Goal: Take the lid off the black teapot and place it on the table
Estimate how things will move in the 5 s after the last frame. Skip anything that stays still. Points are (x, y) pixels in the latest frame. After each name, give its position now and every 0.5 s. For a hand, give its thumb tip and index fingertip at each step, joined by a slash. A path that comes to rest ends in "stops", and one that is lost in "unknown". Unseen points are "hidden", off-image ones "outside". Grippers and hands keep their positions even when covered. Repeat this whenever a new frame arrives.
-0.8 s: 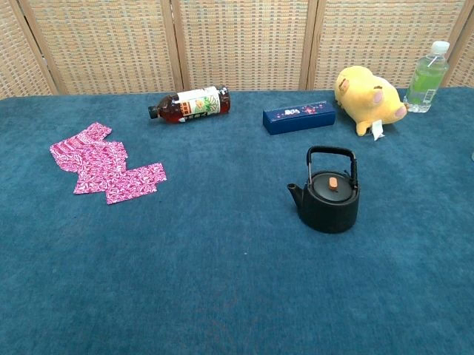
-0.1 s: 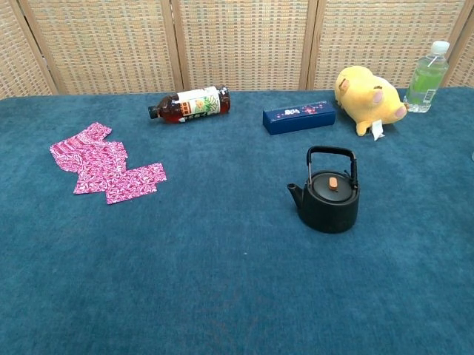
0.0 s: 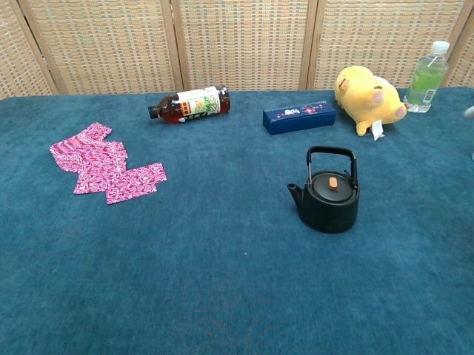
black teapot: (328, 198) (328, 198) (328, 198) (350, 200) (356, 201) stops
black teapot lid with orange knob: (332, 187) (332, 187) (332, 187) (353, 189) (359, 190) (359, 190) (359, 190) (359, 190) (359, 190) (356, 188) (326, 191)
five-fingered robot hand: (473, 137)/(464, 115) (350, 138)/(299, 131) (327, 156)/(290, 156) (374, 154)/(352, 165) (387, 163)/(351, 137) (381, 179)/(357, 156) (370, 183)/(357, 172) (364, 187)/(356, 179) (364, 191)/(357, 183) (361, 186)/(355, 179) (332, 187)/(324, 180)

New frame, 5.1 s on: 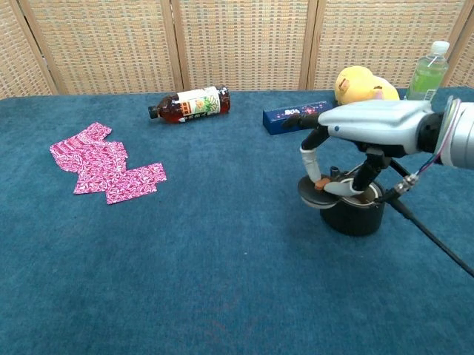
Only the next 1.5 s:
black teapot lid with orange knob: (319, 192) (295, 237) stops
five-fingered robot hand: (325, 187)/(317, 180) (312, 245)/(268, 209) outside outside

